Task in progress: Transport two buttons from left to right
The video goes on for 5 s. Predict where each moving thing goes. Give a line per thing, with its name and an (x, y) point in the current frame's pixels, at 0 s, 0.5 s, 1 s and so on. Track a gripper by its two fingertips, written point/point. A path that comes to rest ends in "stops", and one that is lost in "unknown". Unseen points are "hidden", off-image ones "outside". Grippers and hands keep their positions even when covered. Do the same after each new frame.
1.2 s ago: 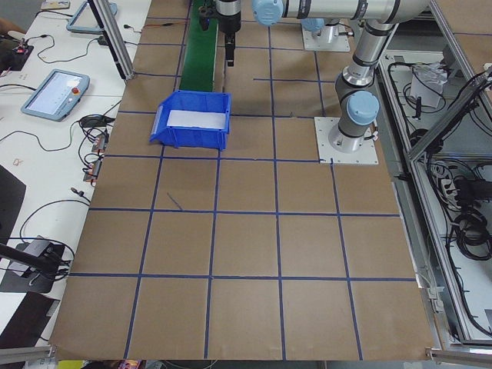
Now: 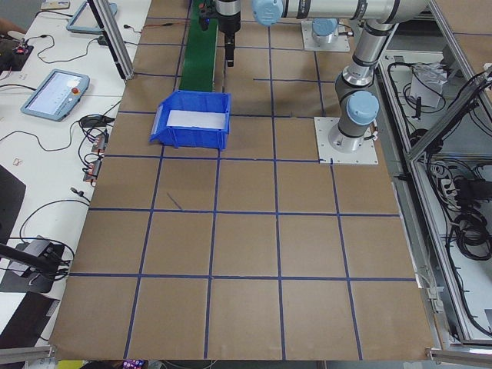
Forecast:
robot's right gripper: outside (212, 3)/(197, 1) (212, 6)/(197, 3) (212, 7)/(197, 5) (213, 8)/(198, 6) (213, 9)/(198, 7) (213, 9)/(198, 7) (211, 9)/(202, 8) outside outside outside

